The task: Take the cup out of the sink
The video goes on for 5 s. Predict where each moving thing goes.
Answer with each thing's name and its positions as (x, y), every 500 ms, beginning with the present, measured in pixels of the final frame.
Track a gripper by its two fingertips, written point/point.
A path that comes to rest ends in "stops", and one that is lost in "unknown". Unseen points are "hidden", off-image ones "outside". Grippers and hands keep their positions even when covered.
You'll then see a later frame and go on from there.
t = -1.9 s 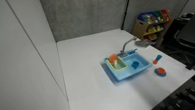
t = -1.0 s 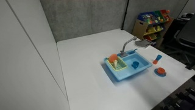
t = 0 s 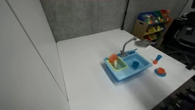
gripper: outside/(189, 35) (176, 36)/(168, 39) (161, 41)/(152, 44) (153, 45)/(144, 47) (152, 49)/(143, 51) (151, 55)/(142, 57) (150, 58)/(141, 60) (150, 58)/(141, 60) (145, 60)/(137, 62) (142, 61)/(133, 62) (141, 60)/(132, 61)

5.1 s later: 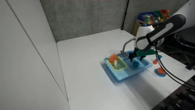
blue toy cup: (136, 64) (136, 64) (136, 64) (136, 63) (136, 61) (137, 61) (138, 61) (139, 63) (137, 64) (132, 66) (129, 68)
gripper: (140, 60)/(132, 61) (140, 62)/(131, 63) (138, 64)/(132, 64) (138, 62)/(132, 63) (139, 58)/(134, 59) (140, 58)/(135, 59) (138, 59)/(135, 62) (138, 61)/(136, 64) (137, 62)/(135, 65) (131, 64)/(129, 68) (128, 66)/(127, 71)

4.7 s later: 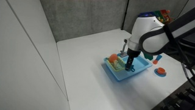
blue toy cup: (129, 67) (129, 69) (129, 70) (128, 72) (129, 73) (132, 86) (133, 89) stops
gripper: (129, 65)/(127, 69) (128, 67)/(126, 72) (128, 69)/(126, 74) (128, 69)/(126, 74) (128, 68)/(126, 74) (128, 65)/(126, 73) (130, 63)/(127, 71) (135, 63)/(132, 70) (142, 64)/(138, 70) (158, 55)/(153, 60) (178, 41)/(172, 47)

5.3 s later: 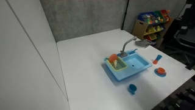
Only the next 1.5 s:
gripper: (191, 30)/(183, 35) outside/(193, 23) outside/(193, 21) outside/(190, 20)

